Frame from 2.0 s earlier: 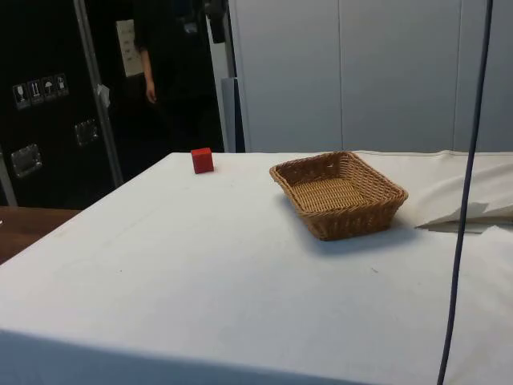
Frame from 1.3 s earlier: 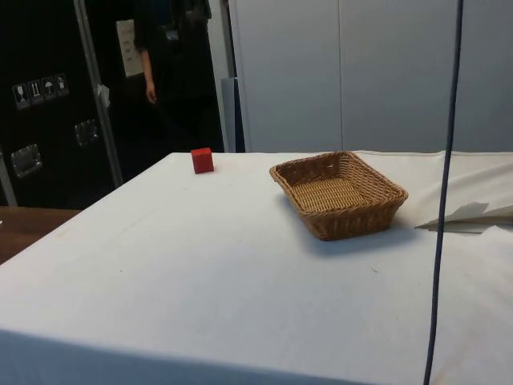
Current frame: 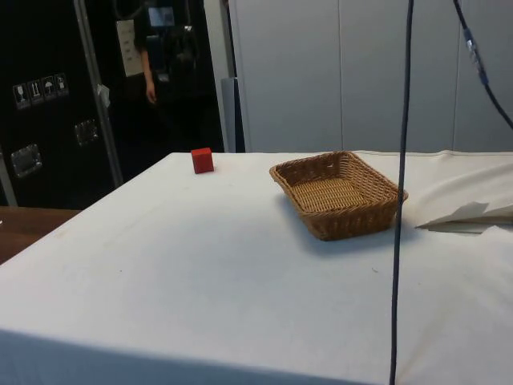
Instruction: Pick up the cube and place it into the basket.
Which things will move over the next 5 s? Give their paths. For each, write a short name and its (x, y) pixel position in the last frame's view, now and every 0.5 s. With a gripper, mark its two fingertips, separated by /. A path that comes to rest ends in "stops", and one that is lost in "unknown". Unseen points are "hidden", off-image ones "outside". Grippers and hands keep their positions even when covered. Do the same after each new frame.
robot gripper: (165, 94)/(192, 85) (169, 108)/(195, 98) (175, 117)/(200, 107) (179, 129)/(203, 119) (181, 138)/(206, 129) (181, 143)/(209, 134) (182, 146)/(211, 137) (181, 149)/(212, 140) (181, 152)/(212, 143) (184, 156)/(215, 148) (183, 161)/(214, 152)

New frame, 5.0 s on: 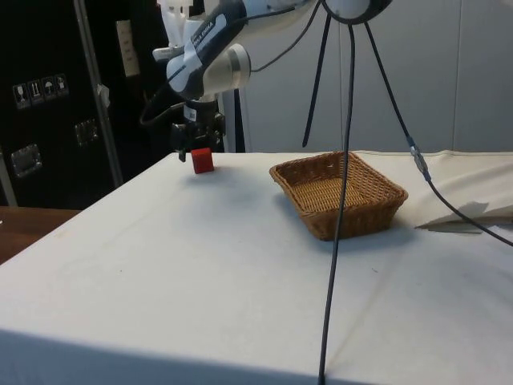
red cube: (202, 160) (202, 160) (198, 162) (197, 159) (198, 142) (199, 125) (201, 115) (207, 109) (217, 108) (232, 110) (249, 111)
robot gripper: (183, 161)/(214, 152) (182, 163)/(213, 154) (188, 165)/(207, 159) (188, 163)/(206, 156) (188, 145)/(208, 138) (188, 127)/(210, 121) (191, 116)/(213, 111) (196, 110)/(218, 105) (206, 109)/(228, 104) (222, 110)/(243, 105) (238, 113)/(259, 106)

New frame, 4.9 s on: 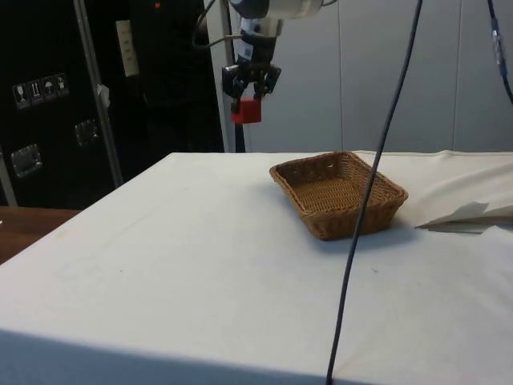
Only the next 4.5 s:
red cube: (246, 111) (261, 113) (274, 119) (288, 129) (303, 145) (320, 164) (333, 181) (332, 188) stops
robot gripper: (235, 112)/(256, 106) (250, 115)/(271, 108) (264, 120)/(285, 113) (278, 131)/(299, 122) (294, 148)/(313, 138) (312, 169)/(329, 156) (325, 187)/(341, 172) (321, 190)/(342, 175) (314, 184)/(338, 170) (293, 169)/(319, 157)

